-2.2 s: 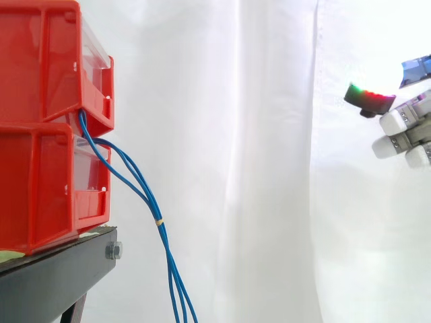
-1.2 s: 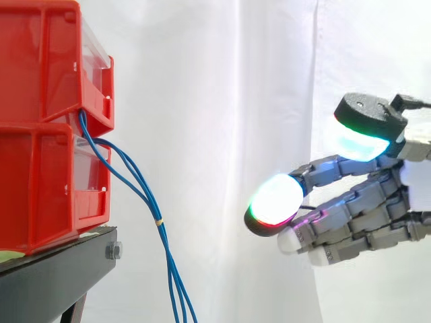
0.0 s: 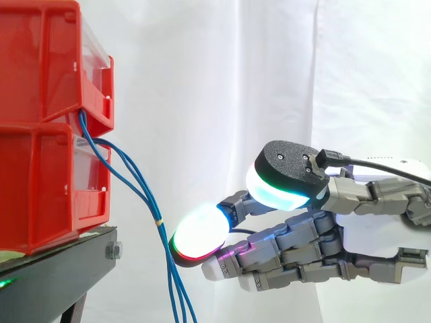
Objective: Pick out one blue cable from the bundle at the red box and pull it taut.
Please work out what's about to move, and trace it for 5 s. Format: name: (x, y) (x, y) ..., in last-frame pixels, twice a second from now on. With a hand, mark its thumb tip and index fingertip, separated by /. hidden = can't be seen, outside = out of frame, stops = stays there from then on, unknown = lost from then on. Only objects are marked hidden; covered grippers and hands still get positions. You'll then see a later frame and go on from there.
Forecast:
blue cable: (157, 212) (157, 212) (157, 212) (157, 212) (157, 212) (160, 212) (168, 210) (176, 204) (180, 196) (185, 187) (195, 179)
blue cable: (152, 209) (152, 209) (152, 209) (152, 209) (152, 209) (155, 208) (163, 206) (172, 203) (176, 197) (181, 191) (192, 183)
blue cable: (158, 219) (158, 219) (158, 219) (158, 219) (158, 219) (160, 218) (168, 214) (175, 207) (178, 199) (182, 190) (192, 182)
small yellow tie: (160, 222) (160, 222) (160, 222) (160, 222) (160, 222) (162, 220) (169, 214) (175, 205) (176, 193) (178, 181) (189, 173)
five-fingered robot hand: (259, 188)/(195, 238) (246, 200)/(180, 249) (232, 212)/(166, 260) (219, 213)/(149, 263) (205, 215)/(135, 262) (190, 229)/(140, 262) (188, 215)/(146, 248) (187, 192)/(146, 226) (188, 175)/(143, 210) (189, 158)/(140, 195) (192, 147)/(147, 181)

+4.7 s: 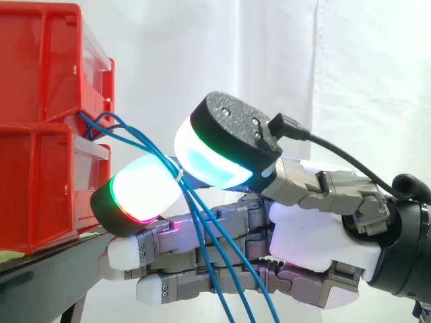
blue cable: (187, 184) (201, 176) (189, 178) (191, 191) (220, 167) (235, 155) (230, 162) (231, 163) (236, 162) (238, 157) (237, 155)
blue cable: (183, 188) (199, 180) (188, 181) (189, 192) (214, 166) (228, 154) (225, 161) (228, 163) (231, 161) (232, 157) (232, 155)
blue cable: (183, 187) (199, 178) (189, 182) (189, 193) (216, 168) (231, 156) (227, 163) (229, 164) (230, 162) (231, 157) (230, 155)
small yellow tie: (179, 176) (195, 170) hidden hidden hidden hidden (228, 164) (232, 163) (234, 165) hidden (232, 157)
five-fingered robot hand: (189, 151)/(139, 188) (195, 145)/(152, 176) (186, 159)/(155, 176) (185, 172)/(160, 193) (198, 143)/(176, 164) (207, 127)/(188, 151) (209, 128)/(191, 163) (213, 132)/(200, 166) (214, 136)/(204, 164) (220, 135)/(208, 155) (224, 134)/(206, 154)

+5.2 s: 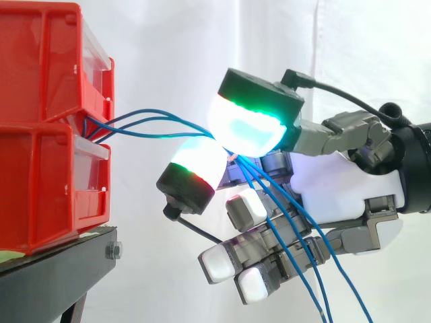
blue cable: (236, 155) (237, 156) (237, 153) (237, 147) (237, 146) (236, 152) (237, 153) (248, 141) (241, 144) (237, 145) (234, 145)
blue cable: (231, 155) (232, 156) (233, 153) (233, 147) (232, 145) (232, 153) (231, 154) (233, 149) (226, 146) stops
blue cable: (230, 155) (232, 156) (233, 153) (233, 147) (232, 145) (231, 153) (229, 155) (228, 163) (211, 171) (200, 177) (191, 182)
small yellow tie: (232, 157) (233, 158) (234, 154) (234, 147) (234, 145) (248, 163) hidden (263, 180) (237, 194) (221, 205) (210, 213)
five-fingered robot hand: (225, 133)/(203, 155) (217, 130)/(202, 157) (213, 126)/(200, 154) (212, 121)/(198, 147) (210, 117)/(196, 145) (208, 112)/(190, 151) (206, 125)/(189, 150) (223, 144)/(195, 138) (226, 144)/(189, 138) (220, 137)/(189, 140) (213, 129)/(192, 142)

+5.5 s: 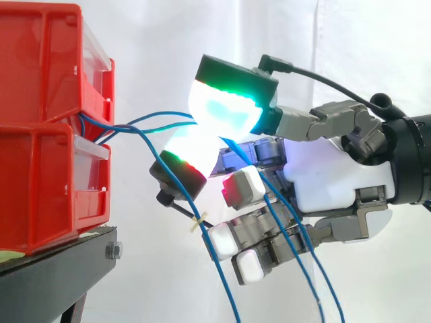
blue cable: (232, 144) (231, 146) (230, 147) (230, 147) (230, 147) (230, 147) (230, 147) (232, 147) (230, 147) (228, 154) (224, 155)
blue cable: (226, 143) (226, 144) (226, 145) (225, 144) (225, 144) (224, 143) (228, 147) (231, 150) (234, 159) (232, 162) (226, 160)
blue cable: (181, 188) (181, 188) (181, 188) (180, 188) (179, 188) (178, 188) (176, 191) (171, 195) (164, 199) (165, 199) (164, 195)
small yellow tie: (199, 221) (198, 221) (197, 221) (198, 225) (198, 228) (198, 232) (198, 234) (193, 238) (189, 248) (187, 240) (182, 236)
five-fingered robot hand: (207, 121)/(195, 143) (202, 108)/(189, 145) (198, 96)/(183, 146) (198, 102)/(185, 145) (197, 109)/(187, 144) (197, 116)/(189, 143) (201, 115)/(187, 145) (199, 108)/(182, 146) (204, 100)/(176, 150) (199, 124)/(175, 151) (192, 124)/(172, 152)

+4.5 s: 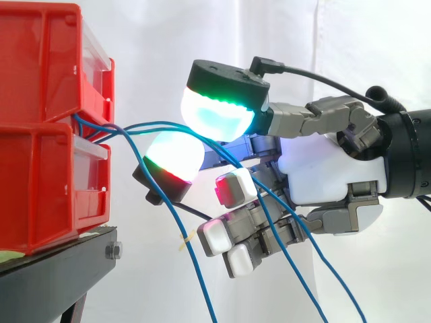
blue cable: (228, 154) (224, 155) (225, 150) (224, 145) (223, 142) (225, 141) (228, 137) (231, 135) (230, 137) stops
blue cable: (232, 162) (226, 160) (225, 152) (222, 145) (222, 144) (222, 148) (224, 151) (234, 154) (237, 154) (240, 155) (241, 155)
blue cable: (165, 199) (164, 195) (167, 193) (163, 193) (158, 198) (157, 204) (157, 205) (161, 205) (167, 205) (173, 204) (174, 204)
small yellow tie: (187, 240) (182, 236) (184, 231) (180, 229) (179, 237) (185, 250) (187, 252) (192, 254) (197, 256) (202, 258) (203, 259)
five-fingered robot hand: (199, 124)/(175, 151) (192, 124)/(172, 152) (192, 122)/(173, 146) (192, 116)/(174, 140) (195, 113)/(175, 134) (205, 123)/(178, 131) (209, 120)/(176, 130) (201, 99)/(174, 129) (195, 101)/(174, 129) (190, 103)/(174, 130) (189, 104)/(174, 131)

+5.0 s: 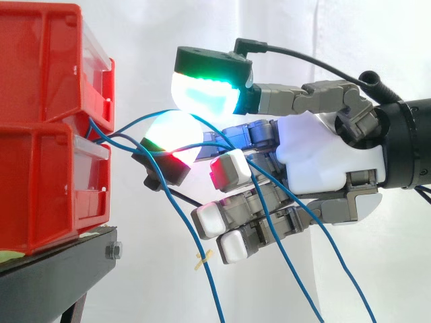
blue cable: (229, 141) (251, 141) (251, 141) (249, 146) (248, 137) (253, 168) (255, 163) (245, 156) (242, 152) (246, 157) (252, 164)
blue cable: (241, 155) (203, 205) (180, 218) (178, 223) (191, 216) (214, 234) (221, 224) (179, 236) (176, 238) (175, 235) (178, 237)
blue cable: (174, 204) (186, 207) (174, 211) (173, 211) (180, 209) (189, 209) (195, 203) (173, 213) stops
small yellow tie: (203, 259) (224, 293) (213, 306) (215, 310) (217, 301) (228, 313) (240, 303) (220, 320) (218, 321) hidden hidden
five-fingered robot hand: (189, 104)/(174, 131) (228, 118)/(218, 141) (234, 122)/(224, 146) (237, 132)/(227, 154) (230, 116)/(218, 137) (240, 152)/(227, 173) (238, 143)/(223, 165) (238, 143)/(223, 165) (238, 141)/(222, 163) (239, 145)/(223, 166) (240, 149)/(224, 171)

